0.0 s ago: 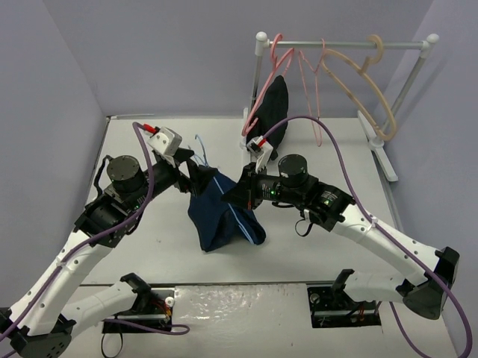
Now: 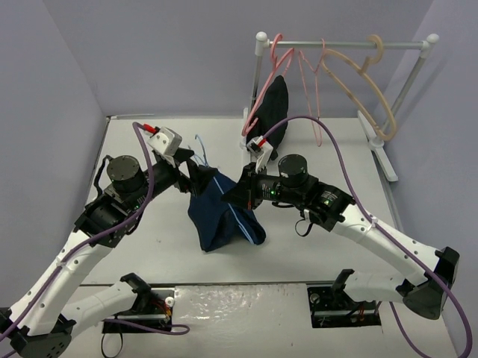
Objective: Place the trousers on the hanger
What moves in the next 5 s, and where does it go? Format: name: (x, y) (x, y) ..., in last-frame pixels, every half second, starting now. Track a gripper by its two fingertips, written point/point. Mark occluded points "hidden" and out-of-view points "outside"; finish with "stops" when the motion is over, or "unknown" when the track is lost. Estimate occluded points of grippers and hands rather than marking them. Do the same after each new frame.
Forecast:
navy blue trousers: (223, 213) (221, 210) (220, 207) (218, 204) (216, 201) (220, 204) (233, 208) (248, 208) (265, 198) (282, 188) (296, 179)
light blue wire hanger: (220, 191) (222, 188) (223, 185) (224, 182) (226, 179) (231, 179) (244, 180) (259, 178) (278, 170) (296, 161) (312, 153)
left gripper: (216, 171)/(193, 153) (217, 163)/(195, 147) (218, 155)/(198, 141) (219, 148)/(200, 135) (221, 140)/(202, 129) (224, 139)/(205, 128) (225, 142)/(207, 130) (220, 147)/(199, 135) (202, 153)/(170, 145) (184, 159)/(142, 155) (169, 165)/(119, 163)
right gripper: (222, 198)/(225, 194) (221, 192)/(224, 187) (220, 185)/(223, 180) (219, 178)/(223, 173) (218, 172)/(222, 166) (222, 169)/(226, 165) (233, 171)/(237, 167) (246, 167)/(251, 163) (266, 152)/(272, 148) (286, 136)/(292, 133) (303, 122)/(309, 119)

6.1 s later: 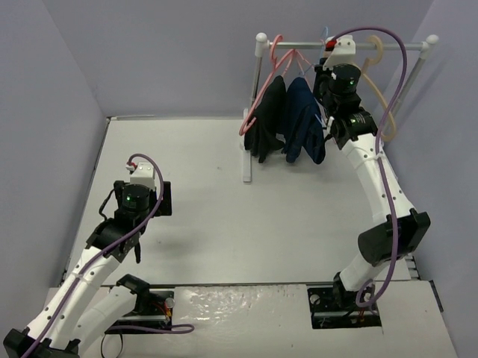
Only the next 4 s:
navy blue trousers: (302, 122) (326, 122) (331, 116) (310, 112) (310, 120) (299, 122) (300, 121) (301, 122) (305, 124)
light blue wire hanger: (319, 93) (345, 93) (347, 86) (331, 81) (321, 91) (313, 94) stops
thin pink wire hanger: (317, 90) (342, 90) (350, 90) (337, 89) (339, 89) stops
left gripper: (167, 181)/(118, 181) (167, 181)/(118, 180) (167, 181)/(118, 180) (167, 181)/(118, 180) (165, 179)/(116, 178) (153, 174)/(101, 177) (126, 169)/(66, 178) (128, 180)/(69, 189) (129, 187)/(72, 197)
right gripper: (315, 68)/(320, 66) (340, 65)/(345, 63) (347, 63)/(352, 59) (332, 63)/(336, 58) (319, 68)/(341, 64) (323, 91)/(373, 91) (361, 161)/(406, 165) (367, 183)/(410, 188) (364, 192)/(406, 198)

